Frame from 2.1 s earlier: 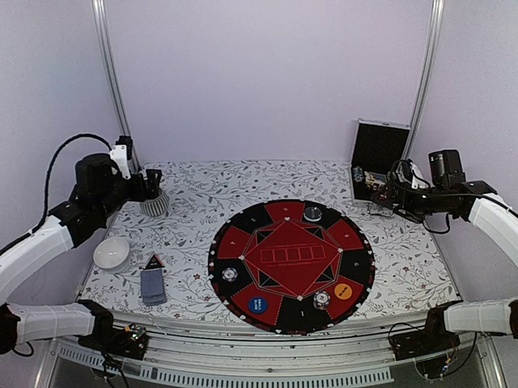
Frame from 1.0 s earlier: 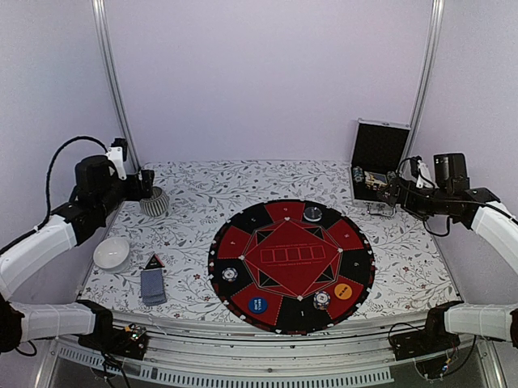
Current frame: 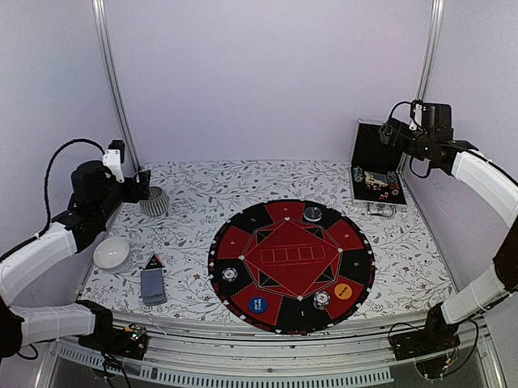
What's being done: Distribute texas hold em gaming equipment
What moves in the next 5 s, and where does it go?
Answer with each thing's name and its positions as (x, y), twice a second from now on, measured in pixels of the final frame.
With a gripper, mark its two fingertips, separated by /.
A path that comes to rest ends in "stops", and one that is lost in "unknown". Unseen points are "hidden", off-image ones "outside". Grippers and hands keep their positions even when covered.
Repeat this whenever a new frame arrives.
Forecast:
robot's left gripper: (119, 172)/(149, 173) (118, 164)/(148, 163) (124, 157)/(152, 154) (122, 156)/(151, 153) (122, 156)/(151, 152) (124, 157)/(152, 154) (124, 157)/(152, 154) (124, 157)/(152, 154) (126, 159)/(155, 157) (130, 153)/(158, 151) (128, 150)/(157, 148)
robot's right gripper: (382, 129)/(407, 142) (391, 133)/(416, 146) (388, 145)/(412, 159) (365, 174)/(380, 186) (352, 176)/(361, 183) (348, 185)/(356, 191) (351, 189)/(359, 195) (358, 182)/(368, 188) (389, 154)/(403, 160) (399, 155)/(419, 161) (401, 148)/(426, 155)

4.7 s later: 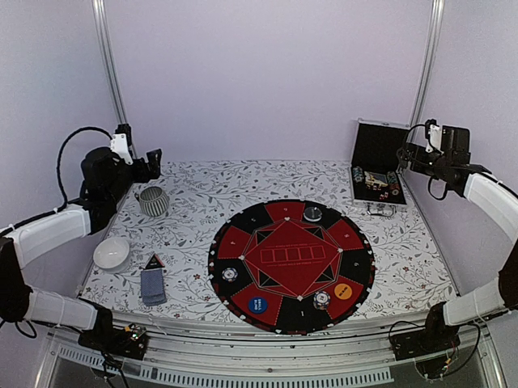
deck of blue-backed playing cards: (153, 287) (153, 287) (153, 287) (153, 287) (153, 287) (153, 287) (153, 287) (153, 287) (153, 287) (154, 281) (160, 257)
single blue-backed playing card: (152, 285) (152, 285) (152, 285) (152, 285) (152, 285) (152, 285) (152, 285) (152, 285) (153, 285) (154, 280) (160, 256)
robot's left gripper: (131, 153)/(160, 151) (128, 150)/(157, 149) (129, 150)/(158, 150) (131, 152)/(159, 152) (143, 187)/(171, 180) (138, 256)/(169, 247) (134, 285)/(165, 276) (141, 295)/(169, 285) (143, 294)/(166, 287) (148, 289)/(167, 284) (152, 253)/(170, 251)
robot's right gripper: (399, 152)/(424, 159) (400, 148)/(426, 156) (396, 138)/(421, 146) (385, 138)/(405, 146) (385, 143)/(404, 151) (382, 158)/(400, 166) stops

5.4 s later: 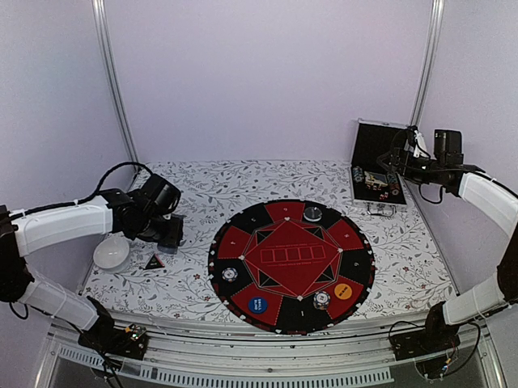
deck of blue-backed playing cards: (170, 234) (181, 224) (190, 234) (196, 236) (217, 228) (223, 227) (226, 225) (226, 223) (231, 221) (240, 201) (242, 199)
single blue-backed playing card: (170, 234) (181, 224) (190, 233) (196, 235) (217, 227) (223, 226) (226, 225) (226, 222) (232, 220) (245, 199) (248, 197)
robot's left gripper: (165, 233)/(181, 236) (178, 220)/(192, 227) (184, 232)/(197, 240) (191, 235)/(203, 242) (210, 229)/(219, 241) (220, 227)/(226, 241) (221, 226)/(227, 240) (221, 224)/(227, 237) (219, 207)/(234, 238) (219, 198)/(231, 237) (230, 186)/(242, 221)
robot's right gripper: (378, 160)/(395, 167) (358, 166)/(373, 172) (357, 163)/(372, 170) (357, 164)/(373, 170) (311, 182)/(325, 186) (252, 214)/(259, 219) (232, 218)/(237, 224) (226, 224)/(228, 229) (231, 223)/(232, 224) (255, 193)/(256, 194) (254, 197)/(255, 198)

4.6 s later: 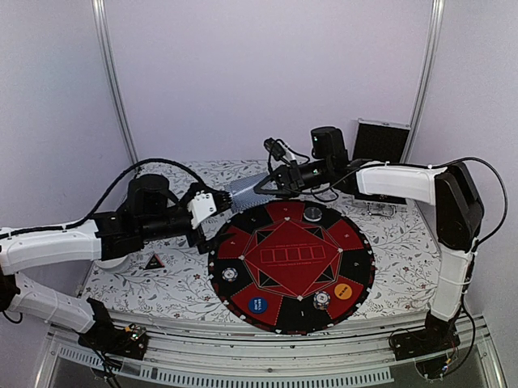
single blue-backed playing card: (249, 192) (248, 199) (243, 200) (242, 200) (241, 197) (239, 195) (238, 193) stops
robot's left gripper: (222, 195)/(235, 233) (233, 187)/(243, 219) (234, 189)/(243, 219) (235, 191)/(242, 215) (233, 189)/(241, 215) (233, 188)/(240, 211) (233, 187)/(240, 208) (230, 187)/(237, 208) stops
robot's right gripper: (256, 191)/(256, 192) (253, 198)/(253, 199) (246, 200)/(247, 201) (246, 200)/(247, 201) (245, 198)/(246, 199) (244, 195)/(245, 197) (241, 196)/(242, 199) (239, 195)/(243, 199) (240, 192)/(247, 196) (242, 192)/(250, 194) (245, 190)/(254, 191)

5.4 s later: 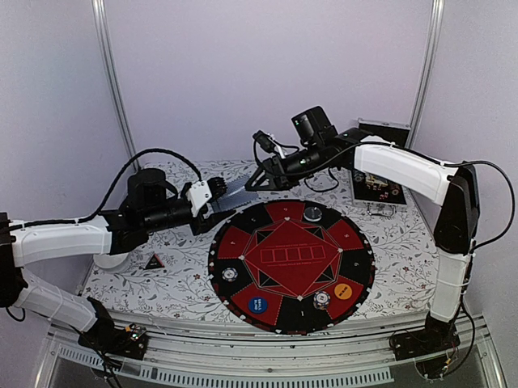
robot's right gripper: (247, 188)/(255, 188) (241, 189)/(248, 190) (232, 198)/(235, 200) (232, 200)/(233, 200) (233, 200)/(234, 200) (233, 197)/(238, 199) (246, 188)/(253, 189) (251, 190)/(260, 190) (239, 189)/(251, 189) (241, 197)/(257, 195) (246, 195)/(262, 192)

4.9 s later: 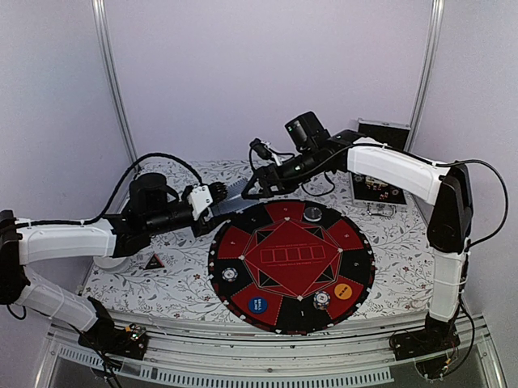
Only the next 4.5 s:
deck of blue-backed playing cards: (232, 199) (232, 199) (232, 198) (232, 198) (232, 196) (218, 189) (217, 192) stops
single blue-backed playing card: (235, 198) (237, 198) (243, 199) (252, 237) (256, 254) (256, 255) (255, 255) (254, 255) (256, 248) (290, 202)
robot's left gripper: (227, 193)/(235, 213) (227, 192)/(235, 213) (227, 192)/(235, 213) (226, 192)/(235, 213) (225, 191)/(234, 211) (212, 185)/(222, 205) (210, 190)/(220, 209) stops
robot's right gripper: (245, 196)/(261, 193) (247, 193)/(258, 192) (250, 188)/(257, 188) (256, 187)/(257, 187) (272, 185)/(276, 185) (270, 225)/(281, 224) (260, 248)/(270, 250) (262, 250)/(264, 250) (263, 241)/(263, 241) (304, 195)/(304, 195)

